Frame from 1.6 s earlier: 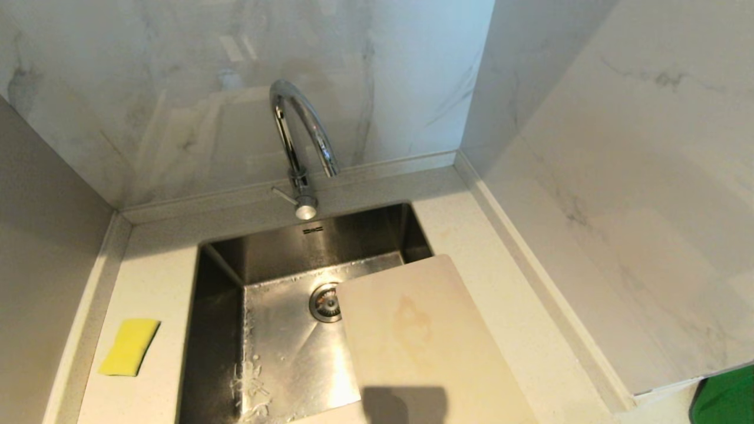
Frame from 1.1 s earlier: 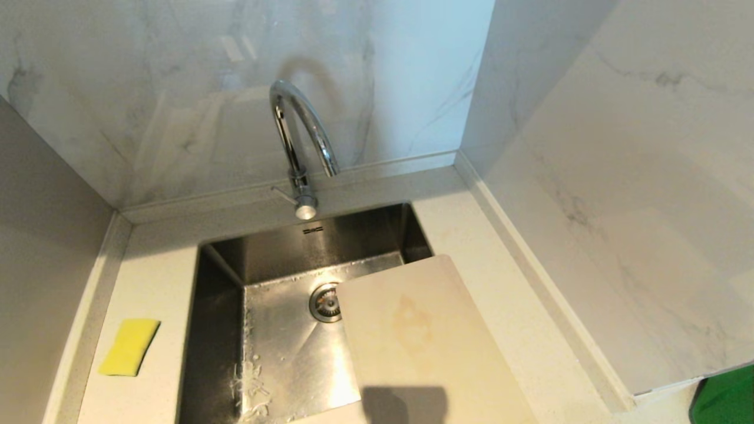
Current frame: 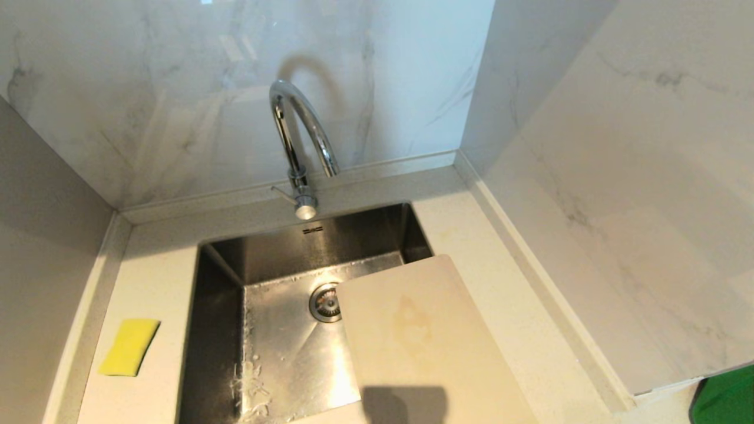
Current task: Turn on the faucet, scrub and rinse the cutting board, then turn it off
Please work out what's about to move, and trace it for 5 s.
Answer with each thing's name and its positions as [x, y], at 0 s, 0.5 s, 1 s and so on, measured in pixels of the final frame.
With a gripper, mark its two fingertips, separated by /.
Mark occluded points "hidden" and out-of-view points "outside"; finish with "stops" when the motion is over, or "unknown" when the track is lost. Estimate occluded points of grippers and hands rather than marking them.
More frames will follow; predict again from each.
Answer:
robot's left gripper: outside outside [42, 230]/[43, 230] [168, 190]/[169, 191] [225, 192]/[226, 192] [242, 182]/[243, 182] [252, 178]/[252, 177] [265, 183]/[265, 183] [268, 186]/[269, 186] [274, 188]/[274, 187] [278, 193]/[278, 192]

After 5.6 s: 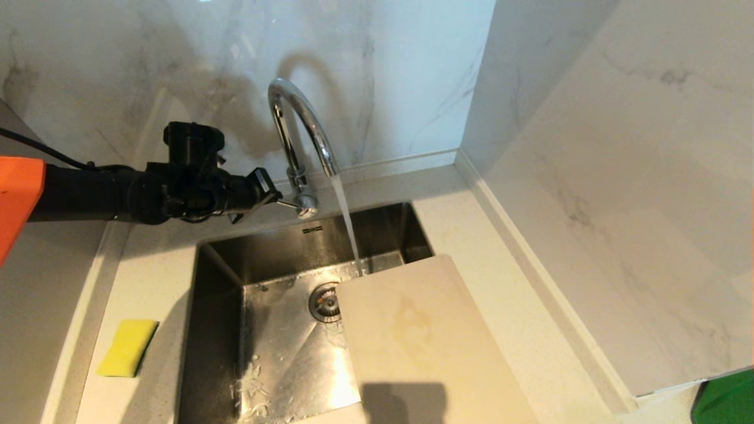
robot's left gripper: [279, 203]/[280, 202] [273, 215]/[274, 215] [238, 238]/[239, 238] [178, 263]/[179, 263] [137, 300]/[139, 301] [96, 337]/[129, 342] [88, 354]/[134, 361] [88, 359]/[138, 366] [91, 360]/[141, 367] [97, 364]/[147, 370] [102, 364]/[150, 370]

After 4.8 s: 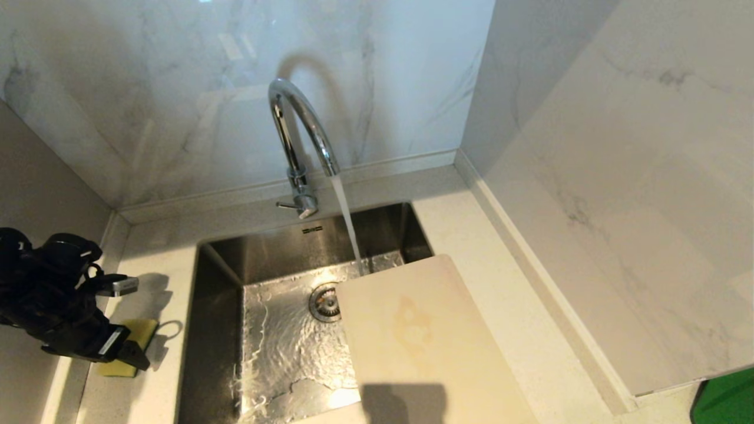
yellow and green sponge: [128, 347] [131, 346] [132, 347] [123, 330] [98, 337] [69, 350] [40, 363] [14, 409] hidden hidden hidden
robot's left gripper: [100, 364]/[149, 371] [110, 367]/[143, 371] [127, 370]/[129, 370] [122, 357]/[123, 357] [104, 320]/[105, 320] [93, 314]/[95, 315] [56, 386]/[58, 386] outside outside outside outside

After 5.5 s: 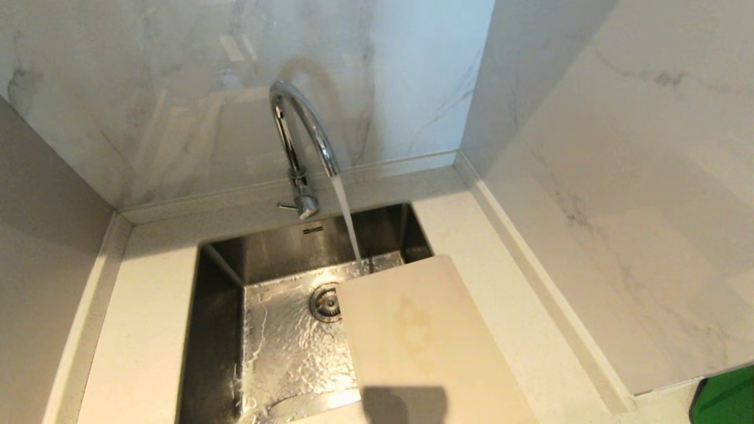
chrome faucet handle: [299, 207] [299, 207] [300, 204] [309, 176] [315, 156] stops
beige cutting board: [428, 367] [428, 367] [428, 362] [427, 319] [425, 284] stops
robot's right gripper: outside outside outside outside outside outside outside outside [565, 389]/[566, 391] [498, 349]/[518, 393] [481, 343]/[507, 401]

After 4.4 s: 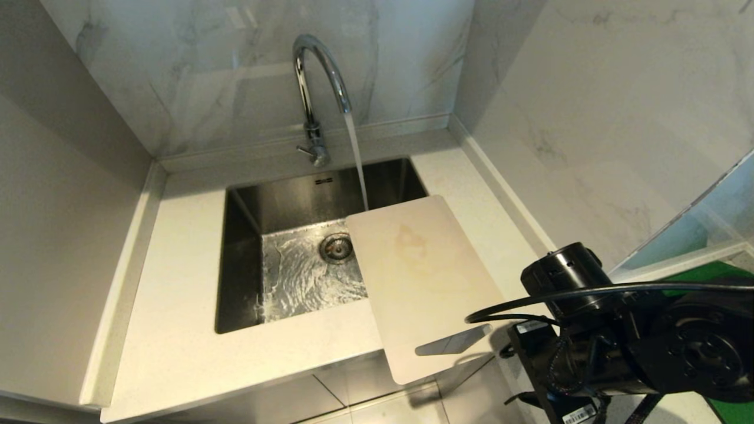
beige cutting board: [425, 284] [425, 284] [425, 284] [425, 284] [425, 284] [425, 284] [425, 284] [426, 284] [430, 294] [433, 298] [447, 289]
robot's right gripper: [505, 353]/[522, 390] [484, 343]/[510, 399] [469, 342]/[496, 403] [463, 345]/[492, 409] [459, 345]/[487, 408] [455, 349]/[483, 411] [453, 353]/[481, 412] [454, 358]/[483, 415] [461, 374]/[473, 397] [465, 378]/[470, 388] [478, 355]/[484, 366]

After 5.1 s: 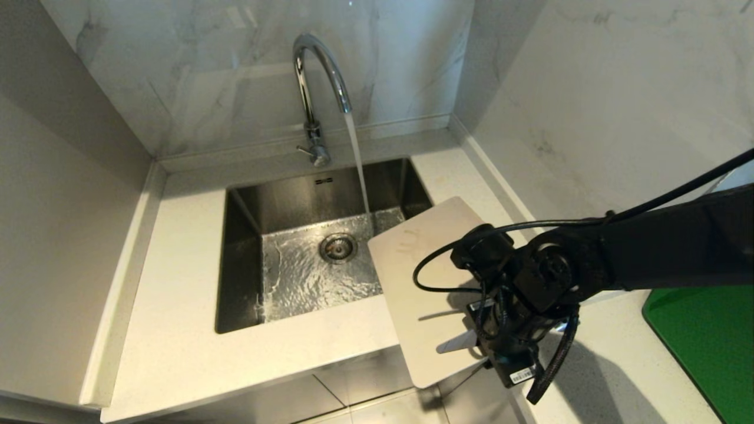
beige cutting board: [450, 287] [467, 290] [471, 302] [479, 292] [484, 271] [481, 236] [489, 203] [478, 190] [479, 189] [482, 189] [496, 195]
robot's right gripper: [483, 349]/[489, 360] [513, 329]/[521, 339] [536, 332]/[546, 341] [543, 319]/[555, 324] [549, 291]/[561, 292] [541, 247]/[549, 247] [524, 182]/[528, 184] [509, 145]/[513, 147] [507, 139]/[510, 141] [517, 137]/[521, 139] [530, 127]/[534, 129]

